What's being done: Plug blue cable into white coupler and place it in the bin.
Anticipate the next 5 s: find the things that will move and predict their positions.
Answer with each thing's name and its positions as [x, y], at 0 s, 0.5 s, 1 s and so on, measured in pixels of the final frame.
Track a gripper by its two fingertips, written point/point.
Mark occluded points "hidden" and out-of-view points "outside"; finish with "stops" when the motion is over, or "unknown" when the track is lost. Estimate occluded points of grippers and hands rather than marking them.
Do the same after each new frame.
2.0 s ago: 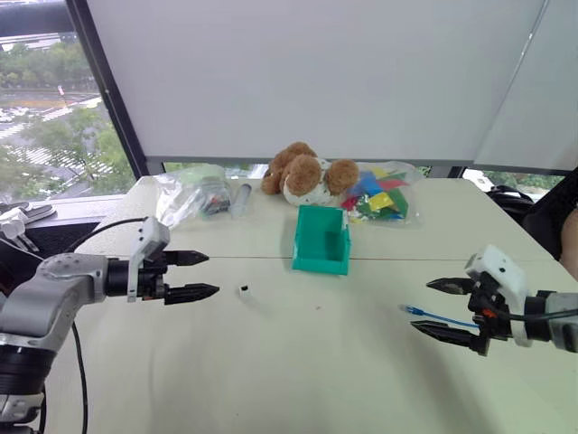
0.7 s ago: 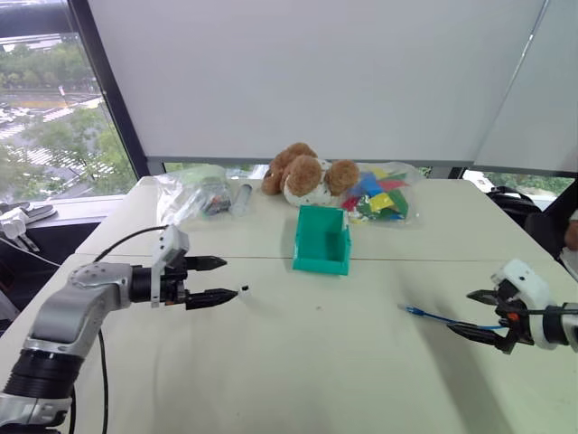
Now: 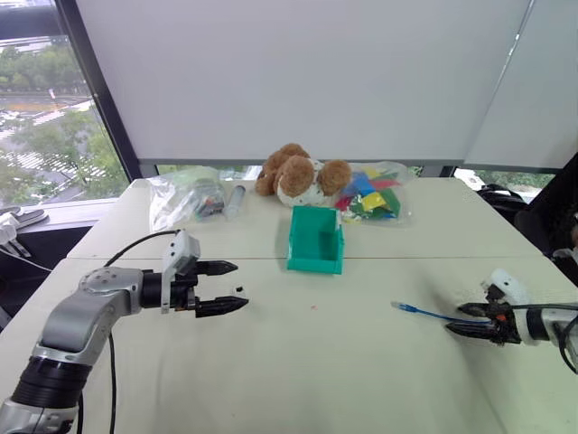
blue ethernet cable: [451, 319] [430, 329] [357, 343] [341, 339] [346, 337] [347, 337] [347, 337] [353, 287] [363, 273] [364, 280] [368, 269]
left gripper: [238, 268]/[249, 301] [244, 273]/[252, 308] [251, 278]/[255, 315] [255, 289]/[257, 330] [270, 305]/[267, 349] [297, 317]/[294, 357] [299, 326]/[297, 338] [305, 292]/[304, 299] [313, 280]/[312, 288] [313, 285]/[312, 292] [313, 285]/[312, 293]
right gripper: [457, 308]/[445, 325] [424, 323]/[424, 327] [357, 339]/[357, 345] [335, 325]/[339, 348] [346, 295]/[346, 338] [358, 296]/[345, 338] [361, 296]/[346, 338] [361, 304]/[338, 327] [338, 298]/[312, 294] [315, 283]/[309, 288] [317, 282]/[312, 287]

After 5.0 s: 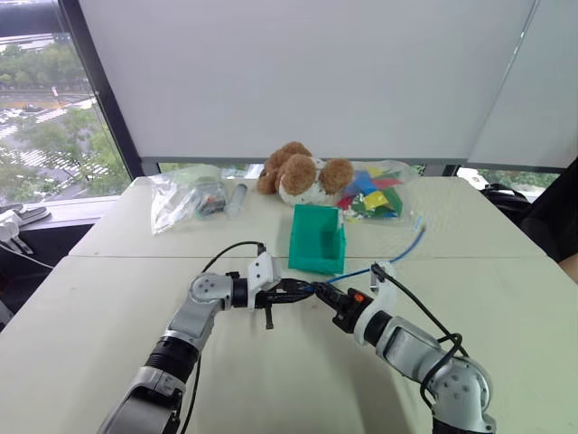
blue ethernet cable: [368, 269] [371, 251] [369, 224] [370, 214] [373, 214] [366, 226] [336, 263] [330, 280] [329, 282] [320, 285] [311, 290]
white coupler: hidden hidden [243, 293] [242, 293] [240, 293] [280, 308] [320, 337] stops
left gripper: [313, 285]/[312, 293] [285, 277]/[293, 302] [234, 270]/[246, 297] [228, 275]/[240, 302] [242, 286]/[253, 307] [283, 308]/[289, 318] [323, 337]/[327, 351] stops
right gripper: [317, 282]/[312, 287] [317, 273]/[313, 278] [318, 262]/[315, 267] [318, 258]/[314, 263] [319, 258]/[314, 263] [321, 271]/[318, 278] [311, 306]/[311, 315] [318, 318]/[320, 326] [318, 319]/[320, 327] [316, 323]/[318, 330] [314, 326]/[317, 333]

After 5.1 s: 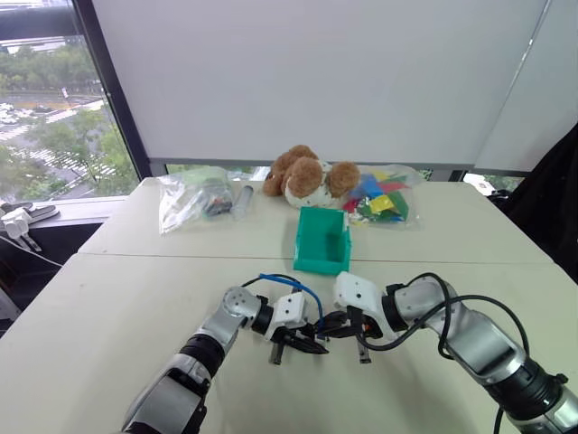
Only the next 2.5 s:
blue ethernet cable: [310, 291] [316, 293] [341, 295] [348, 188] [327, 198] [310, 197]
white coupler: [322, 340] [320, 342] [324, 344] [326, 238] [316, 249] [313, 248]
left gripper: [324, 339]/[329, 353] [322, 341]/[327, 354] [300, 312]/[298, 351] [242, 262]/[258, 287] [241, 267]/[259, 293] [240, 270]/[258, 296]
right gripper: [313, 326]/[317, 334] [313, 327]/[316, 335] [323, 324]/[325, 333] [330, 224]/[327, 230] [333, 227]/[325, 235] [390, 211]/[363, 231]

